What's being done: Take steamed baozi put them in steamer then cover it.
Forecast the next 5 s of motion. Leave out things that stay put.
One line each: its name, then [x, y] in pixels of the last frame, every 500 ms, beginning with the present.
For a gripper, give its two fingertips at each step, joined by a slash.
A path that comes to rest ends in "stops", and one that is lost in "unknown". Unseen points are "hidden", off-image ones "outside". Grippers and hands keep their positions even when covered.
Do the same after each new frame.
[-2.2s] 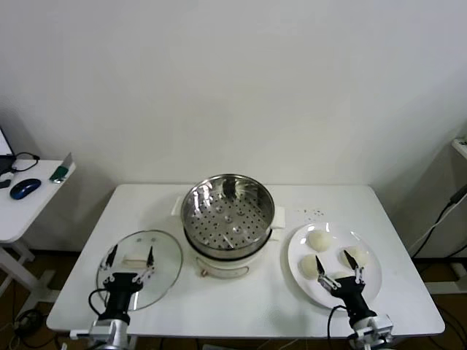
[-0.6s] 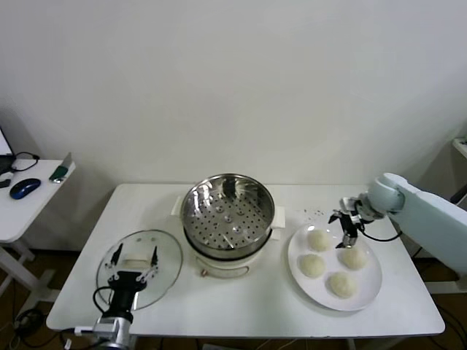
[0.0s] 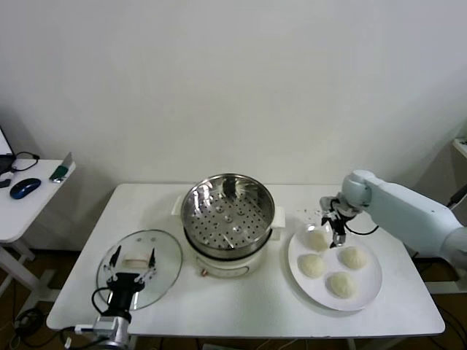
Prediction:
white baozi: [319, 240] [318, 240] [316, 238] [311, 211] [286, 180] [244, 173] [231, 195] [230, 200] stops
robot's left gripper: [120, 245]/[152, 248] [120, 248]/[152, 250] [120, 250]/[152, 253] [120, 252]/[152, 255] [120, 255]/[152, 258] [122, 256]/[154, 259] [120, 258]/[152, 261] [119, 261]/[151, 264] stops
robot's right gripper: [324, 229]/[331, 252] [320, 232]/[327, 252] [318, 231]/[324, 249] [309, 201]/[321, 218] [272, 160]/[292, 171] [229, 176]/[251, 180] [222, 196]/[243, 197] [220, 200]/[245, 200] [227, 186]/[253, 189] [270, 168]/[286, 190] [317, 218]/[324, 244]

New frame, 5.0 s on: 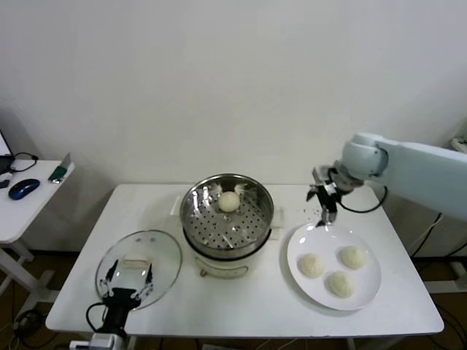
white baozi: [312, 265] [312, 265] [312, 265] [311, 265] [309, 260] [279, 237] [248, 214] [217, 191] [206, 217] [208, 222] [208, 222]
robot's left gripper: [117, 259]/[150, 263] [114, 264]/[147, 267] [115, 266]/[147, 270] [114, 266]/[147, 269] [114, 265]/[147, 268] [120, 266]/[152, 269] [126, 264]/[159, 270] stops
robot's right gripper: [316, 214]/[323, 240] [324, 249]/[330, 276] [317, 254]/[321, 280] [313, 256]/[317, 278] [313, 248]/[316, 268] [306, 187]/[308, 207] [257, 162]/[259, 182] [217, 188]/[219, 208] [210, 210]/[211, 230] [213, 207]/[215, 231] [253, 188]/[259, 212]

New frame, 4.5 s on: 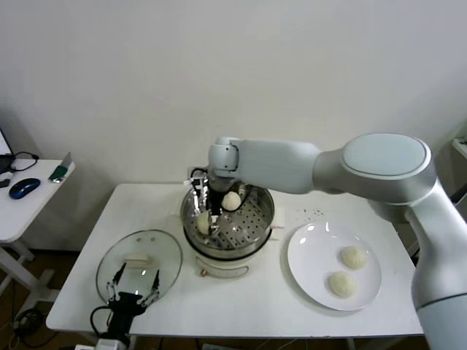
white baozi: [341, 284] [341, 284] [341, 284] [341, 284] [341, 284] [341, 283] [334, 255] [304, 243] [270, 236] [235, 229] [235, 232]
robot's left gripper: [125, 262]/[157, 269] [126, 263]/[158, 269] [127, 265]/[160, 271] [129, 272]/[161, 279] [128, 274]/[160, 281] [128, 276]/[160, 282] [129, 275]/[161, 281] [132, 275]/[164, 283] [131, 276]/[162, 284] stops
robot's right gripper: [213, 207]/[215, 231] [253, 188]/[259, 212] [312, 217]/[320, 244] [340, 255]/[350, 283] [342, 270]/[353, 298] [339, 274]/[348, 297] [330, 248]/[342, 268] [293, 192]/[314, 204] [244, 202]/[267, 203] [226, 232]/[249, 228] [225, 243]/[252, 238]

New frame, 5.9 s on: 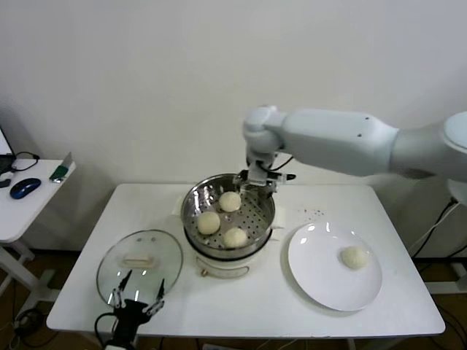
white baozi: [354, 257] [354, 257] [354, 257] [354, 257] [351, 257] [348, 247] [324, 208] [299, 203] [274, 207] [248, 211] [250, 215]
robot's left gripper: [131, 270]/[162, 278] [130, 269]/[161, 276] [124, 275]/[156, 282] [122, 278]/[154, 285] [121, 279]/[153, 287] [121, 279]/[154, 286] [131, 276]/[163, 284] [144, 272]/[175, 282] [146, 270]/[177, 280] [147, 265]/[178, 275] [147, 265]/[177, 274]
robot's right gripper: [246, 190]/[273, 198] [313, 196]/[327, 220] [352, 237]/[363, 263] [355, 243]/[364, 269] [351, 246]/[360, 270] [350, 245]/[357, 264] [327, 202]/[331, 220] [278, 174]/[281, 193] [252, 188]/[255, 207] [251, 204]/[254, 222] [252, 201]/[255, 224]

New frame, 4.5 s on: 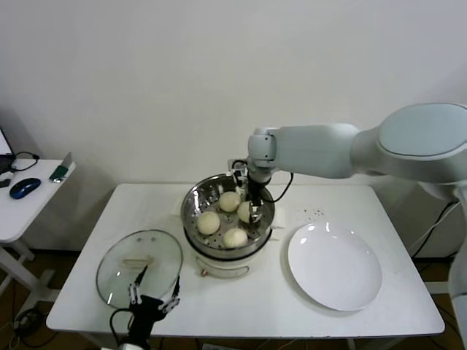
robot's left gripper: [147, 265]/[178, 275] [147, 265]/[177, 274] [144, 263]/[175, 273] [134, 257]/[166, 266] [126, 249]/[159, 258] [115, 239]/[147, 251] [122, 235]/[138, 253] [133, 243]/[139, 262] [138, 240]/[141, 258] [137, 236]/[140, 250] [141, 241]/[142, 245]
robot's right gripper: [251, 204]/[254, 222] [252, 201]/[255, 224] [257, 178]/[259, 201] [273, 159]/[266, 184] [301, 159]/[284, 179] [321, 172]/[299, 186] [344, 203]/[319, 209] [354, 226]/[328, 230] [354, 234]/[328, 237] [352, 236]/[325, 239] [347, 236]/[320, 239]

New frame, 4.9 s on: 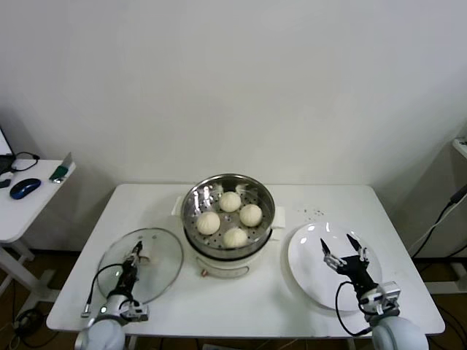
glass lid with cream handle: [140, 266] [129, 260] [113, 241] [141, 217] [192, 212] [224, 208] [228, 209] stops
robot's left gripper: [141, 240]/[142, 245] [134, 237]/[134, 239] [106, 214]/[107, 216] [134, 185]/[135, 187] [194, 176]/[195, 178] [224, 179]/[224, 181] [228, 179]/[228, 181] [230, 182]/[230, 184] [229, 183]/[229, 185] [229, 181]/[230, 191] [213, 179]/[220, 201]
robot's right gripper: [347, 236]/[321, 239] [348, 233]/[321, 238] [350, 228]/[323, 233] [346, 226]/[320, 232] [351, 227]/[326, 233] [354, 228]/[328, 234] [355, 228]/[329, 235] stops

